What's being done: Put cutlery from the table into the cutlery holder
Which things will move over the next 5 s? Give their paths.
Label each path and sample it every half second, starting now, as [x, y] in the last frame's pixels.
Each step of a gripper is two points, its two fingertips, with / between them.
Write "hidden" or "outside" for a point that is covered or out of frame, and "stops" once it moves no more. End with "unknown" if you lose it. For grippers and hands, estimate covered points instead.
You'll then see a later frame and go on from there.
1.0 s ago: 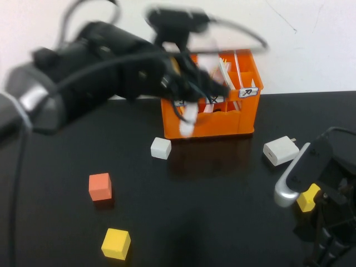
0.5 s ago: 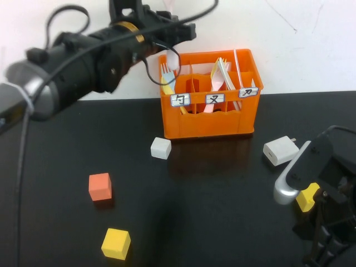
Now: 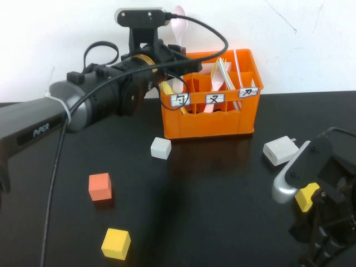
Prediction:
pink plastic spoon: [179, 47] [185, 80] [184, 87] [181, 88] stops
robot's left gripper: [180, 53]/[186, 53] [174, 52]/[190, 52] [152, 20]/[152, 20] [72, 57]/[72, 57] [13, 201]/[14, 201] [3, 236]/[3, 236] [3, 236]/[3, 236] outside outside stops
robot's right gripper: [296, 233]/[296, 233] [293, 232]/[293, 232] [320, 203]/[320, 203] outside outside outside stops

